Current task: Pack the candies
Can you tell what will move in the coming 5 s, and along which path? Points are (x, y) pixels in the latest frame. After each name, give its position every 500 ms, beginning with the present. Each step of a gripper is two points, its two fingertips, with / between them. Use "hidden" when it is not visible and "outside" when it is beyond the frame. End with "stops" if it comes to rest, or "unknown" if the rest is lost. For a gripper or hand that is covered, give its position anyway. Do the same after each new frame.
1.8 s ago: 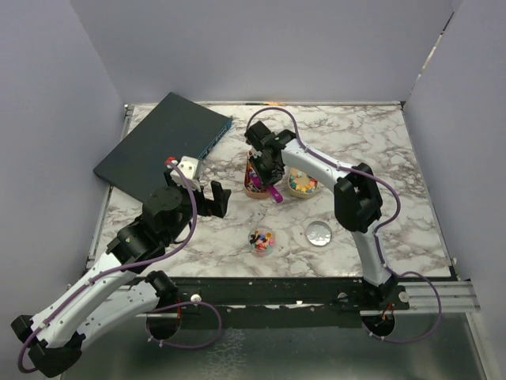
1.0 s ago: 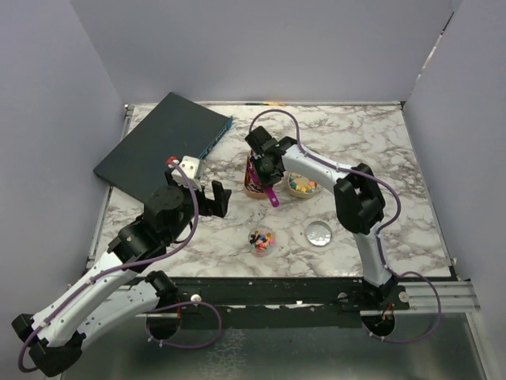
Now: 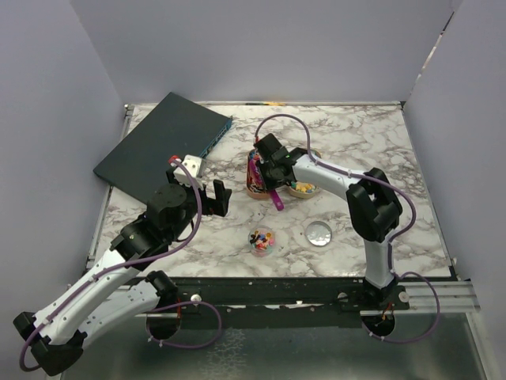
magenta plastic scoop: (263, 179) (266, 178) (272, 181) (274, 197) (276, 207) (279, 210) (283, 211) (284, 215) (288, 228) (292, 233) (295, 230)
robot's left gripper: (200, 181)/(230, 189) (200, 181)/(230, 189) (201, 182)/(231, 189) (209, 185)/(238, 193) (219, 186)/(246, 195) (222, 188)/(249, 197) (226, 190)/(251, 199) (228, 190)/(253, 200) (203, 178)/(232, 185) (194, 176)/(224, 182) (193, 177)/(223, 182)
robot's right gripper: (267, 188)/(271, 186) (269, 187)/(273, 185) (277, 190)/(281, 187) (281, 206)/(283, 201) (286, 215)/(287, 210) (288, 217)/(289, 211) (292, 216)/(293, 210) (294, 219)/(295, 213) (299, 233)/(299, 227) (299, 241)/(299, 235) (304, 234)/(304, 228)

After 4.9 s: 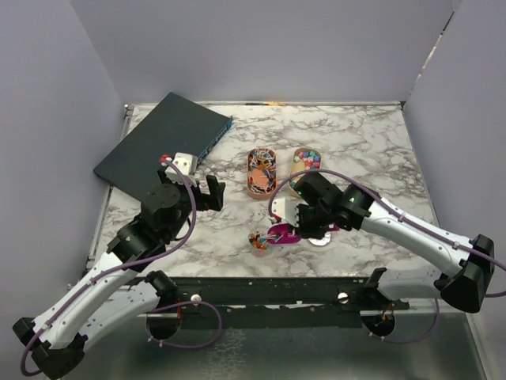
magenta plastic scoop: (294, 232) (296, 225) (286, 203) (275, 190) (274, 184) (271, 184) (267, 182) (265, 178) (264, 177) (265, 178) (269, 178)
robot's right gripper: (302, 235)/(302, 229) (306, 226)/(306, 220) (295, 205)/(297, 200) (276, 193)/(280, 189) (278, 188)/(283, 186) (272, 183)/(277, 182) (268, 183)/(273, 183) (264, 180)/(269, 180) (264, 179)/(269, 179) (266, 184)/(270, 183) (272, 183)/(276, 182)

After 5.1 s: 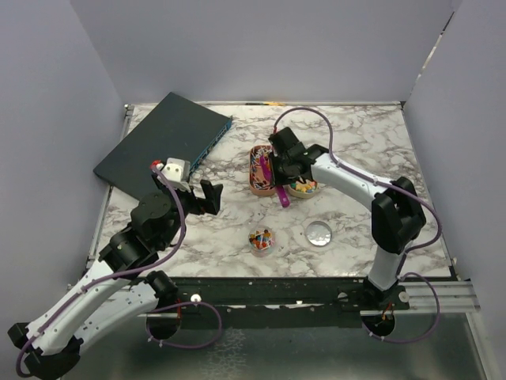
magenta plastic scoop: (270, 177) (283, 181) (286, 202) (290, 220) (294, 237) hidden hidden hidden (323, 193) (343, 177) (346, 175)
robot's right gripper: (274, 183)/(279, 183) (287, 192)/(292, 189) (295, 211)/(297, 206) (298, 242)/(298, 237) (306, 241)/(306, 236) (305, 234)/(305, 228) (307, 227)/(307, 221) (313, 220)/(314, 214) (326, 191)/(332, 188) (340, 183)/(346, 183) (345, 182)/(350, 183)

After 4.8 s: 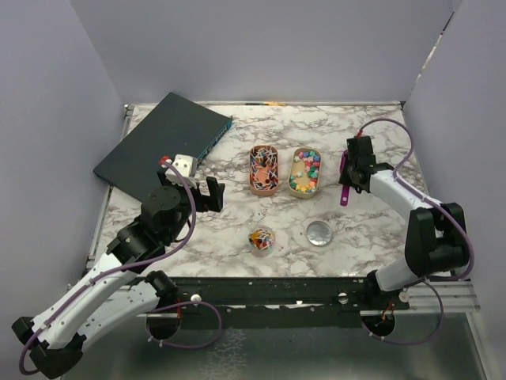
round silver lid: (319, 234) (319, 234) (319, 234) (319, 234) (319, 234) (319, 234) (319, 234) (319, 234) (315, 231) (306, 227) (287, 235)
robot's left gripper: (192, 177)/(223, 183) (192, 177)/(223, 183) (193, 177)/(224, 183) (193, 177)/(224, 183) (195, 178)/(225, 184) (194, 178)/(225, 183) (194, 178)/(224, 183) (194, 178)/(224, 183) (194, 178)/(224, 183) (195, 178)/(226, 184) (222, 184)/(247, 199)
robot's right gripper: (344, 180)/(349, 181) (346, 181)/(352, 183) (344, 180)/(356, 184) (342, 174)/(355, 178) (319, 192)/(333, 193) (302, 218)/(314, 217) (300, 234)/(309, 232) (305, 234)/(308, 234) (306, 234)/(306, 234) (294, 225)/(294, 225) (281, 239)/(281, 239)

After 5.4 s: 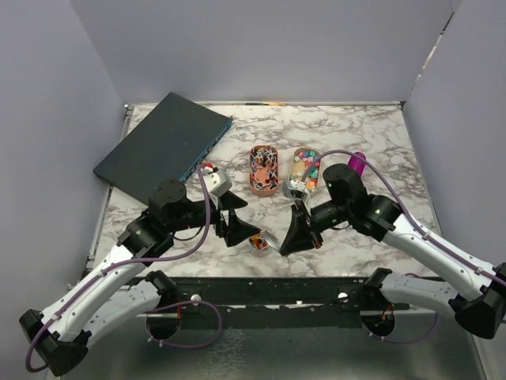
round silver lid: (271, 242) (267, 242) (266, 245) (267, 245) (269, 232) (270, 226) (270, 223) (270, 221) (270, 218) (263, 223) (257, 235)
robot's left gripper: (248, 204)/(260, 229) (259, 224)/(257, 247) (259, 232)/(258, 238) (258, 237)/(258, 238) (259, 223)/(259, 223) (261, 218)/(262, 219) (262, 215)/(262, 215) (262, 214)/(262, 214) (254, 204)/(263, 211) (223, 195)/(242, 198) (220, 201)/(241, 203)
robot's right gripper: (280, 252)/(280, 252) (280, 252)/(280, 252) (280, 247)/(280, 247) (280, 244)/(275, 236) (282, 233)/(283, 223) (279, 229)/(281, 222) (283, 220)/(284, 215) (283, 217)/(284, 216) (284, 215)/(284, 214) (275, 218)/(276, 218) (267, 231)/(267, 231)

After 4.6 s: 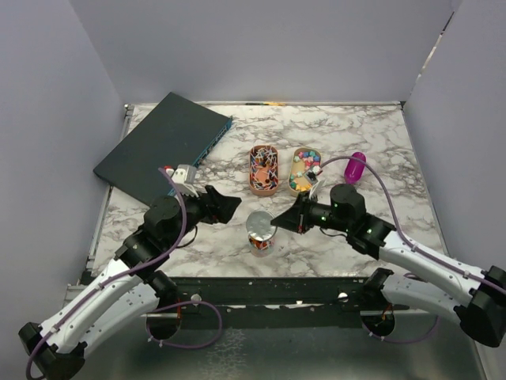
round silver lid: (261, 225) (257, 236) (258, 237) (260, 237) (262, 237) (264, 237) stops
robot's left gripper: (220, 195)/(240, 198) (221, 204)/(243, 206) (234, 220)/(255, 224) (243, 231)/(258, 234) (249, 236)/(258, 237) (251, 237)/(257, 237) (252, 236)/(258, 237) (254, 237)/(259, 237) (253, 236)/(263, 237) (251, 235)/(261, 236) (247, 235)/(260, 235)
robot's right gripper: (272, 221)/(273, 221) (266, 233)/(267, 233) (270, 234)/(270, 234) (271, 234)/(271, 234) (272, 235)/(272, 235) (272, 231)/(274, 233) (276, 230)/(280, 231) stops

